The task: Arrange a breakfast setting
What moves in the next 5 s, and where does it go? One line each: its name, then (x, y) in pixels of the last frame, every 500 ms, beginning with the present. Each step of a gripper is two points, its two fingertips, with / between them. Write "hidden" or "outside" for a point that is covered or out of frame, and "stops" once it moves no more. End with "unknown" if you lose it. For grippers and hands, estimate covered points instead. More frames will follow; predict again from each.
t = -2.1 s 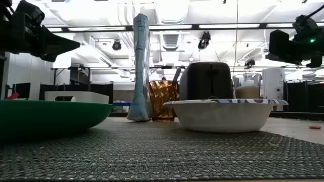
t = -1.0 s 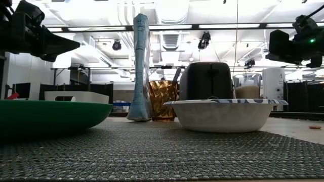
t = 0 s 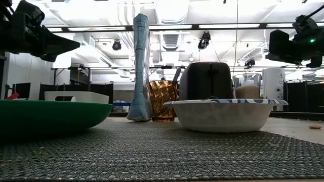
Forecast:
robot's left gripper: (79, 46)/(79, 46) (79, 38)/(79, 38) (76, 17)/(76, 17) (83, 13)/(83, 13) (111, 23)/(111, 23) (126, 58)/(126, 58) (141, 83)/(141, 83) (130, 91)/(133, 91) (134, 86)/(153, 85) (131, 66)/(147, 71) (127, 79)/(144, 82)
robot's right gripper: (265, 54)/(268, 55) (261, 52)/(263, 54) (250, 37)/(250, 41) (241, 30)/(242, 33) (250, 28)/(251, 31) (251, 38)/(252, 39) (252, 41)/(254, 42) (256, 41)/(258, 42) (255, 35)/(257, 35) stops

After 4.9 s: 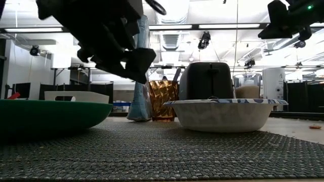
light blue cereal bag: (141, 71) (141, 71) (141, 71) (141, 71) (139, 71) (135, 69) (128, 65) (125, 68) stops
robot's left gripper: (127, 77)/(144, 81) (129, 82)/(146, 84) (129, 80)/(146, 82) (130, 88)/(146, 90) (131, 92)/(143, 93) (133, 93)/(134, 93) (121, 69)/(121, 69) (116, 91)/(117, 91) (108, 91)/(122, 93) (110, 96)/(122, 98) (113, 100)/(118, 101)

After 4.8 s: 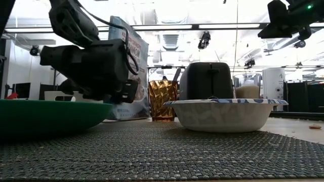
light blue cereal bag: (126, 70) (123, 68) (121, 66) (117, 64) (110, 60) (107, 60) (108, 53) (110, 46) (111, 37) (108, 23) (104, 8)
robot's left gripper: (111, 99)/(121, 100) (115, 100)/(116, 100) (113, 79)/(113, 79) (101, 64)/(101, 64) (89, 80)/(90, 80) (89, 74)/(97, 74) (95, 68)/(104, 69) (102, 64)/(103, 64) (107, 14)/(107, 14) outside outside

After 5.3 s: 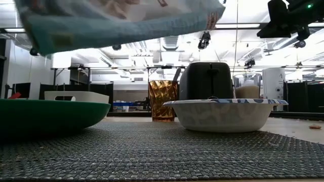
light blue cereal bag: (112, 0) (106, 7) (110, 7) (152, 0) (159, 0) (170, 3) (168, 12) (166, 22) (164, 29) (164, 31) (162, 32)

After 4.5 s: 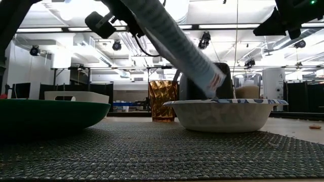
light blue cereal bag: (164, 31) (162, 32) (160, 33) (161, 32) (168, 30) (168, 22) (159, 8) (143, 13) (128, 25) (131, 12) (130, 5)
robot's left gripper: outside outside outside outside outside outside (117, 3)/(117, 3) outside outside outside outside
robot's right gripper: (249, 32)/(251, 33) (249, 32)/(251, 33) (249, 32)/(251, 33) (249, 32)/(251, 33) (249, 32)/(251, 33) (249, 32)/(251, 33) (249, 32)/(251, 33) (249, 32)/(251, 33) (249, 32)/(251, 33) (241, 11)/(242, 13) outside

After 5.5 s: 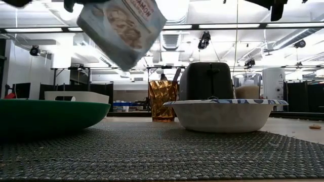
light blue cereal bag: (123, 21) (127, 47) (130, 70) (128, 68) (126, 69) (126, 69) (127, 69) (128, 68) (110, 73) (105, 79) (100, 85)
robot's left gripper: (108, 0)/(108, 0) (114, 32)/(114, 32) (120, 52)/(120, 52) (116, 58)/(118, 58) (106, 58)/(114, 55) (105, 70)/(110, 68) (116, 86)/(116, 86) (112, 92)/(112, 92) (104, 103)/(108, 102) (93, 99)/(102, 99) (90, 96)/(100, 95)
robot's right gripper: outside outside/(232, 3) (231, 0)/(231, 3) (231, 2)/(231, 4) (231, 2)/(231, 5) (231, 2)/(231, 5) (231, 1)/(231, 4) (231, 5)/(231, 7) stops

